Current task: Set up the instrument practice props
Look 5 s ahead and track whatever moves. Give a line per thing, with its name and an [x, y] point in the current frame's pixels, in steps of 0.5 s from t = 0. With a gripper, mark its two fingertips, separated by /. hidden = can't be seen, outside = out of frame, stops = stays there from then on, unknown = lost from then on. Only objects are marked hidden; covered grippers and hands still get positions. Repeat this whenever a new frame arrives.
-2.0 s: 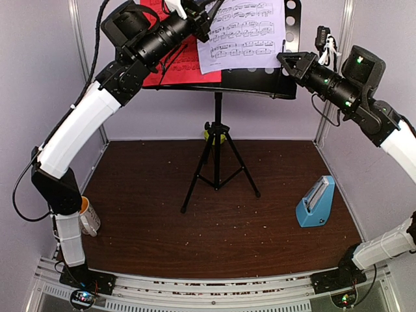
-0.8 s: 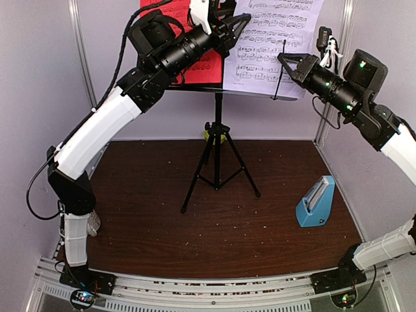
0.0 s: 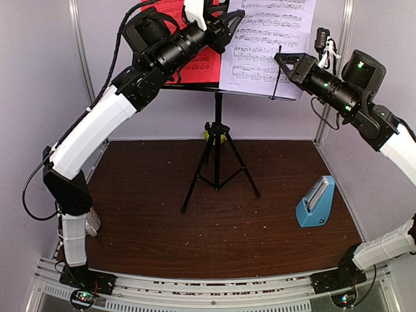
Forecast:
blue metronome: [316, 203] [316, 203] [316, 203] [316, 203] [316, 203] [316, 203] [316, 203] [316, 203] [316, 203] [304, 203] [284, 203]
clear metronome cover: [315, 194] [315, 194] [315, 194] [315, 194] [315, 194] [315, 194] [315, 194] [315, 194] [315, 194] [305, 195] [286, 195]
robot's left gripper: [233, 8]/[243, 13] [221, 2]/[234, 8] outside [158, 23]/[181, 29] [146, 68]/[169, 74] [146, 94]/[168, 99] [137, 94]/[159, 98] [132, 95]/[155, 99] [129, 96]/[152, 99] [127, 98]/[149, 101] [129, 107]/[151, 111]
robot's right gripper: [276, 56]/[280, 59] [274, 54]/[282, 61] [284, 41]/[295, 53] [313, 54]/[326, 68] [322, 123]/[342, 136] [328, 166]/[352, 183] [328, 169]/[347, 191] [322, 172]/[338, 195] [318, 179]/[329, 195] [316, 181]/[325, 193] [284, 178]/[296, 188]

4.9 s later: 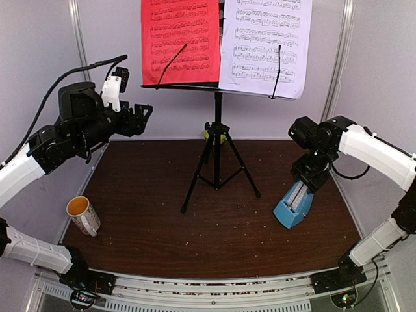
blue metronome: [295, 203] [252, 202] [249, 203] [235, 206] [225, 208] [222, 209] [223, 213] [223, 211] [221, 211] [219, 217] [220, 217]
clear metronome cover: [297, 195] [255, 193] [252, 194] [244, 199] [237, 202] [234, 202] [234, 208] [233, 206] [232, 206] [224, 212] [225, 211]
robot's left gripper: [129, 104]/[151, 109] [125, 116]/[147, 120] [151, 154]/[165, 164] [180, 192]/[188, 206] [194, 208]/[204, 231] [198, 213]/[210, 235] [202, 219]/[212, 236] [202, 218]/[210, 231] [199, 213]/[206, 223] [189, 208]/[199, 222] [192, 221]/[194, 225]
robot's right gripper: [297, 181]/[308, 191] [254, 177]/[268, 186] [249, 182]/[264, 185] [243, 184]/[256, 183] [233, 190]/[243, 187] [230, 189]/[239, 186] [229, 194]/[239, 190] [229, 194]/[239, 190] [228, 194]/[239, 190] [223, 185]/[239, 182] [239, 200]/[245, 200]

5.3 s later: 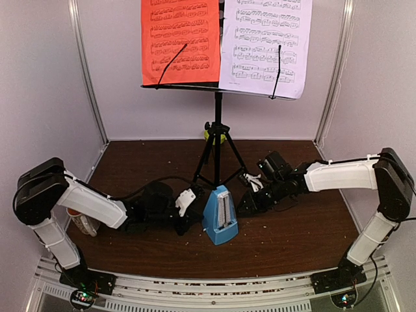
blue metronome: [220, 216] [216, 217] [211, 218] [209, 218] [210, 217] [211, 216] [209, 215] [209, 199] [209, 185] stops
clear metronome cover: [225, 210] [217, 211] [209, 213] [205, 213] [206, 212] [207, 211] [205, 209] [203, 192] [201, 178] stops
robot's left gripper: [202, 216]/[203, 218] [199, 198]/[206, 206] [177, 181]/[197, 199] [196, 189]/[218, 206] [206, 194]/[225, 205] [209, 194]/[226, 200] [207, 190]/[224, 198] [215, 161]/[231, 178] [214, 156]/[230, 174] stops
robot's right gripper: [236, 213]/[241, 213] [233, 230]/[237, 229] [219, 226]/[224, 225] [231, 220]/[238, 217] [254, 198]/[274, 190] [258, 198]/[278, 188] [259, 217]/[271, 205] [244, 214]/[252, 204] [231, 209]/[237, 199] [224, 198]/[228, 192] [224, 196]/[228, 192]

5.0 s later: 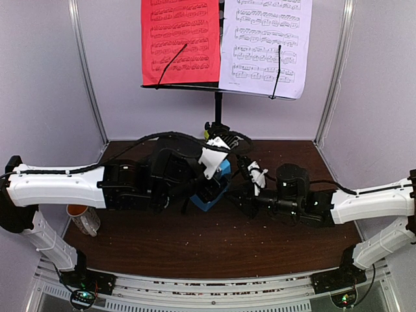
blue metronome: [209, 185] [208, 183] [206, 182] [204, 183] [206, 190] [213, 207] [219, 221] stops
clear metronome cover: [201, 177] [199, 176] [194, 177] [191, 179] [194, 186] [204, 202] [213, 216] stops
robot's left gripper: [214, 156]/[231, 173] [213, 155]/[230, 172] [209, 153]/[226, 170] [196, 157]/[213, 175] [205, 161]/[223, 178] [211, 190]/[225, 203] [223, 197]/[236, 209] [223, 191]/[239, 207] [203, 193]/[219, 208] [209, 194]/[224, 207] [215, 195]/[224, 204]
robot's right gripper: [224, 195]/[228, 192] [224, 196]/[227, 193] [225, 193]/[225, 193] [222, 193]/[222, 193] [225, 194]/[227, 195] [247, 199]/[259, 196] [254, 202]/[270, 198] [249, 191]/[267, 189] [234, 183]/[251, 182] [226, 194]/[242, 194] [222, 195]/[238, 195]

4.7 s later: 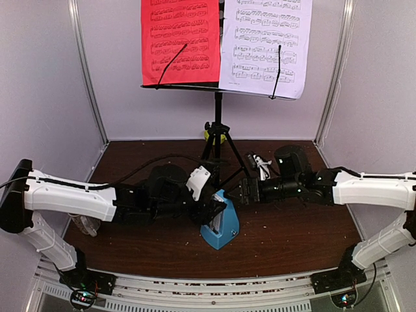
clear metronome cover: [213, 215] [213, 215] [212, 216] [210, 216] [204, 220] [187, 217] [161, 207] [148, 203] [146, 204] [146, 204] hidden
robot's left gripper: [211, 193]/[225, 205] [215, 195]/[224, 204] [215, 196]/[223, 205] [212, 197]/[219, 207] [204, 198]/[212, 209] [190, 198]/[198, 207] [148, 175]/[158, 178] [147, 184]/[156, 185] [141, 184]/[157, 186] [160, 196]/[171, 199] [192, 212]/[199, 214]
robot's right gripper: [225, 194]/[241, 195] [222, 194]/[238, 195] [223, 196]/[239, 194] [220, 198]/[235, 194] [221, 197]/[236, 193] [221, 195]/[237, 190] [223, 193]/[241, 188] [227, 191]/[246, 186] [252, 221]/[270, 214] [249, 231]/[263, 227] [237, 226]/[245, 225]

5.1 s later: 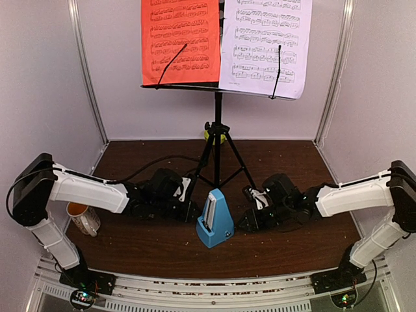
blue metronome: [215, 220] [216, 223] [220, 226] [221, 226] [221, 226] [221, 226] [223, 219] [225, 214] stops
robot's left gripper: [194, 211]/[201, 213] [200, 218]/[206, 220] [203, 218]/[209, 220] [201, 215]/[208, 217] [205, 214]/[211, 216] stops
robot's right gripper: [236, 227]/[243, 226] [233, 219]/[237, 219] [228, 203]/[233, 203] [246, 202]/[260, 200] [240, 232]/[256, 222] [234, 251]/[249, 240] [231, 236]/[247, 228] [229, 217]/[249, 208] [227, 204]/[242, 197] [231, 202]/[242, 197] [227, 203]/[240, 196]

